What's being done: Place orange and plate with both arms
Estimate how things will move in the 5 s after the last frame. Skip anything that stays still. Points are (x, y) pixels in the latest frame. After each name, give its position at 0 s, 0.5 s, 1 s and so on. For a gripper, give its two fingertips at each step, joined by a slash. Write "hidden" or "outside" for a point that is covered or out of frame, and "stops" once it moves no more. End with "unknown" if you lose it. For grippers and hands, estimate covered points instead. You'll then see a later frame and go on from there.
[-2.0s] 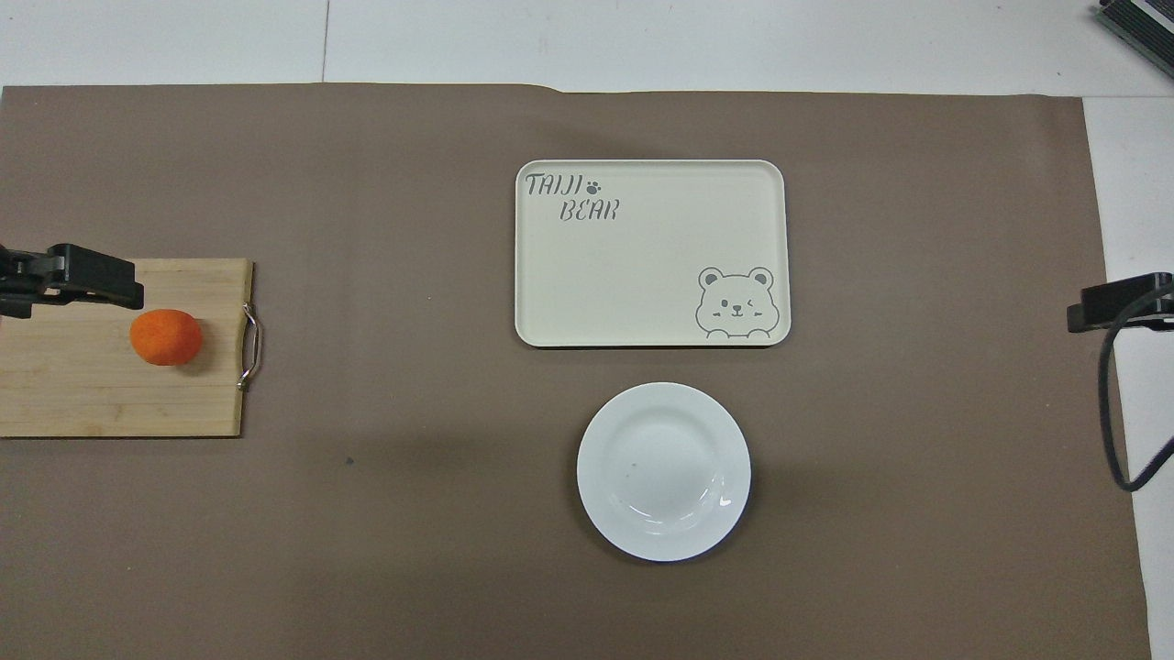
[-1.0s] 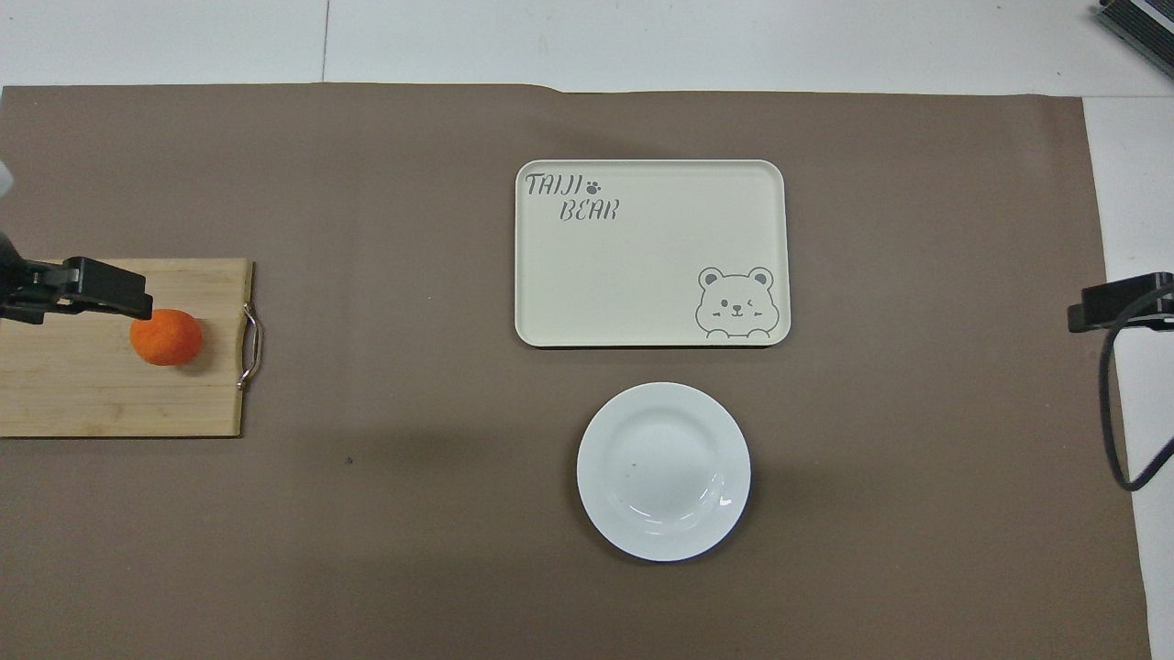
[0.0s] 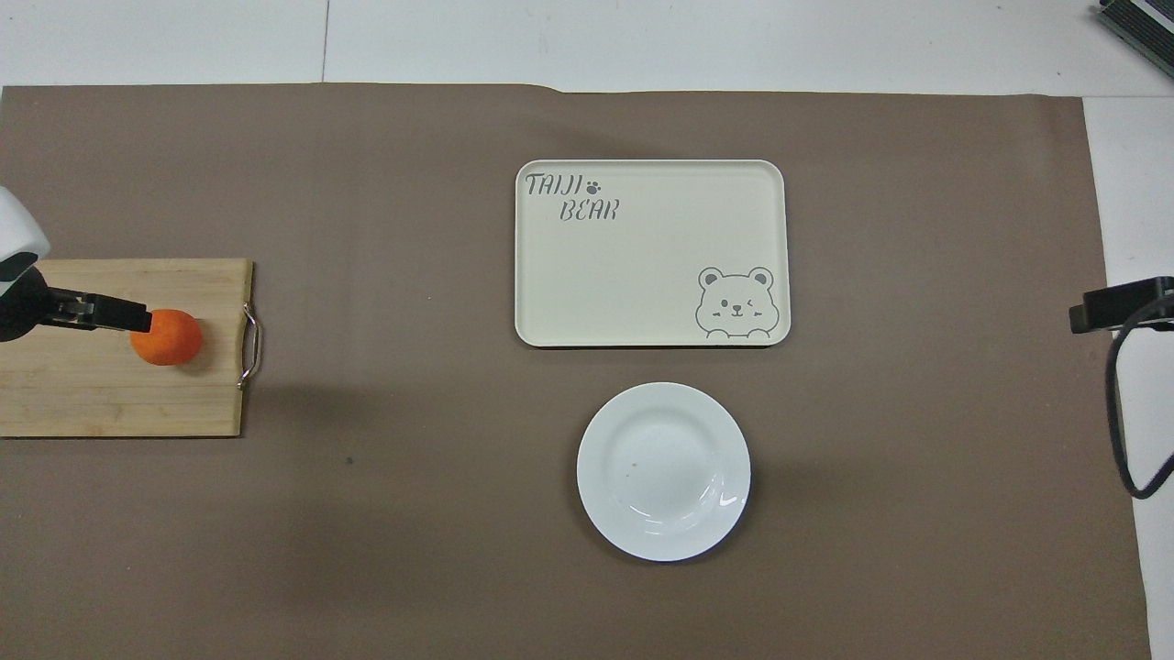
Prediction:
orange: (165, 337) (165, 337) (165, 337) (163, 337) (145, 326) (77, 301) (78, 308) (252, 325) (422, 368) hidden hidden
robot's left gripper: (139, 319)/(56, 313) (161, 327)/(88, 321) (196, 335)/(129, 330) (193, 334)/(142, 328) (179, 323)/(126, 316) (117, 299)/(55, 293) (136, 304)/(64, 302) (304, 320)/(234, 320) (465, 359)/(399, 364) (597, 391)/(539, 401) (654, 430)/(600, 439)
robot's right gripper: outside/(1081, 320) outside/(1105, 325) outside/(1102, 327) outside/(1102, 324) outside/(1102, 324) outside/(1102, 324) outside/(1102, 324) outside/(1105, 325) outside/(1110, 325) outside/(1097, 334) outside/(1092, 338)

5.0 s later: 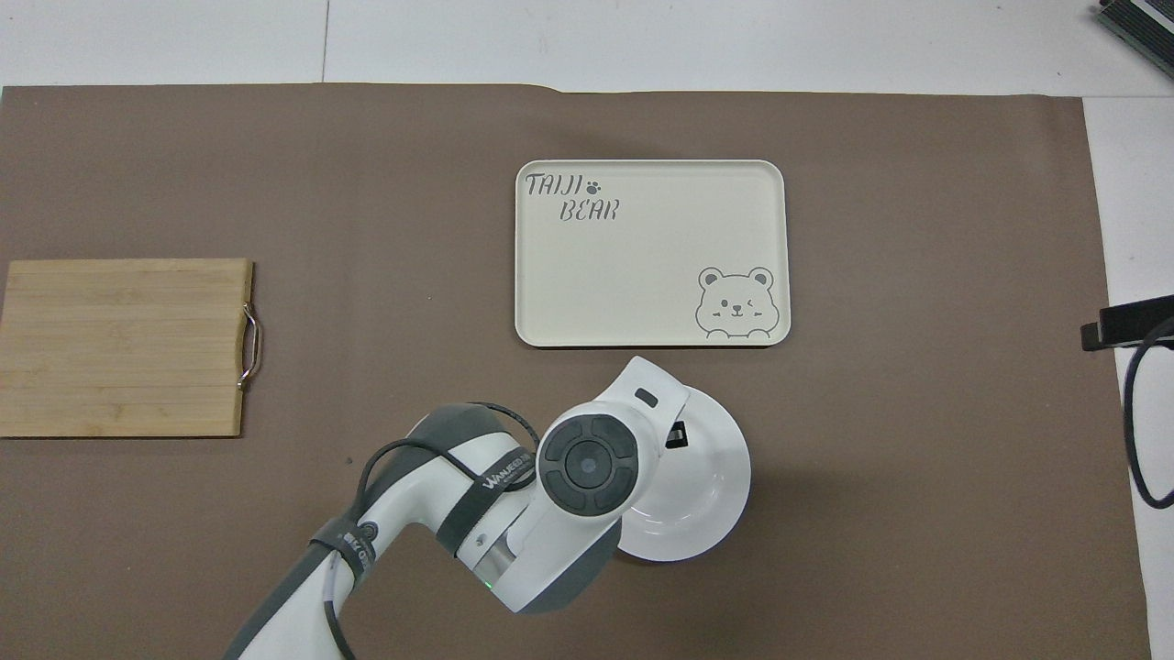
robot's left gripper: (658, 434)/(605, 443) (697, 449)/(633, 463) (630, 379)/(558, 404) (467, 267)/(391, 290) (322, 241)/(238, 257) (287, 246)/(201, 261) (138, 286)/(42, 290) (117, 330)/(15, 334) stops
robot's right gripper: outside/(1092, 338) outside/(1091, 342) (1136, 359)/(1050, 350) (1007, 374)/(949, 358) (910, 382)/(869, 377) (832, 414)/(797, 418) (793, 442)/(769, 451) (770, 462)/(750, 470) (750, 473)/(728, 481) (742, 477)/(722, 483) (730, 478)/(723, 480)

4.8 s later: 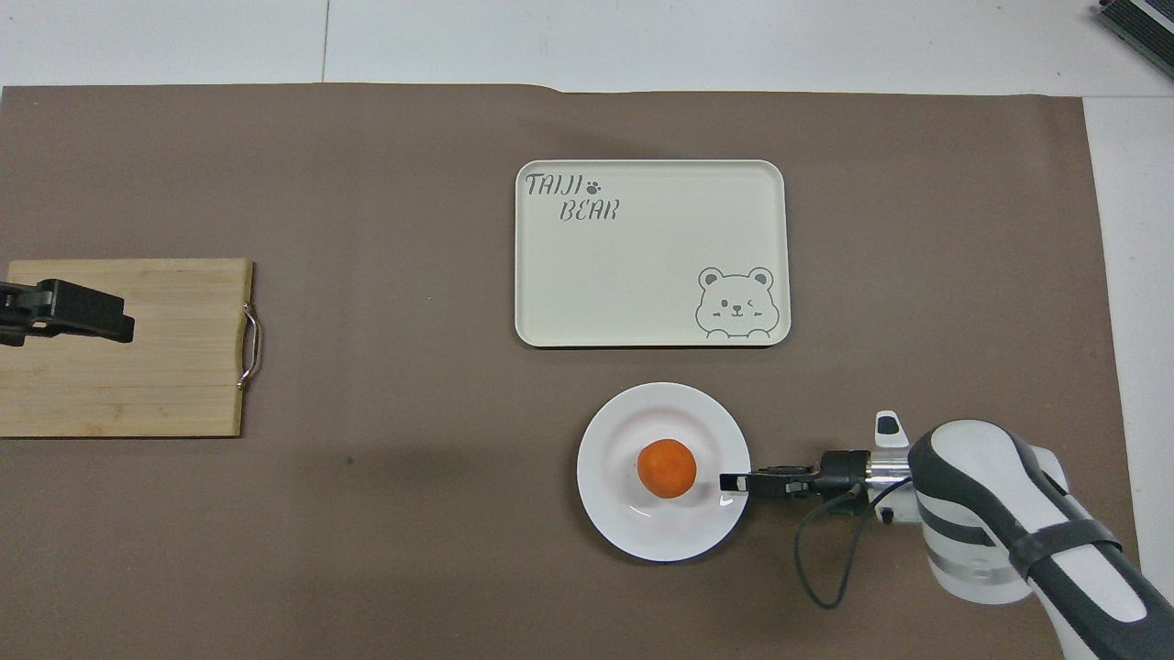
orange: (666, 467) (660, 470) (651, 458) (652, 434) (658, 374) (662, 300) (652, 232) (630, 221) (626, 229) (634, 241) (636, 243)
white round plate: (664, 471) (661, 473) (652, 461) (651, 435) (656, 376) (660, 304) (654, 242) (633, 230) (630, 237) (636, 248) (638, 251)
robot's right gripper: (731, 478)/(721, 481) (727, 478)/(726, 479) (720, 470)/(719, 470) (717, 454)/(716, 454) (722, 401)/(722, 400) (730, 331)/(729, 330) (721, 267)/(720, 266) (701, 250)/(700, 248) (690, 265)/(689, 264) (697, 277)/(694, 275) (729, 281)/(708, 265)

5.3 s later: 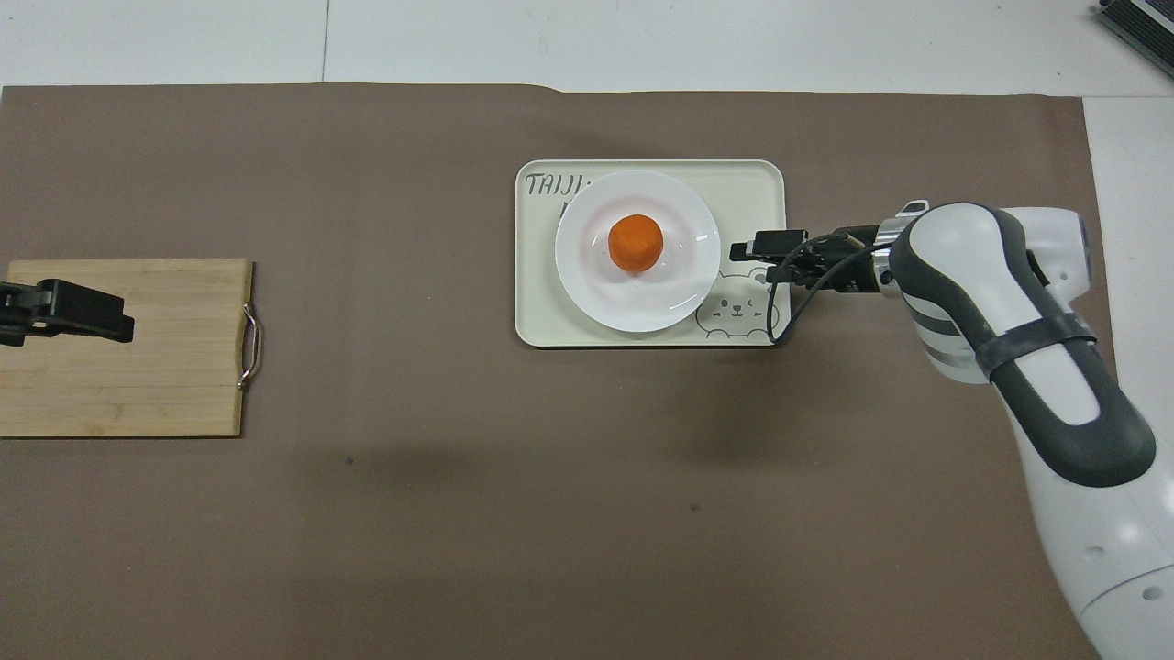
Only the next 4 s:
robot's right gripper: (768, 274)/(735, 254) (859, 269)/(803, 255) (968, 286)/(899, 281) (1070, 302)/(985, 302) (1150, 327)/(1052, 327) outside/(1080, 340) (1163, 342)/(1057, 339) (1160, 344)/(1055, 340) outside/(1068, 340)

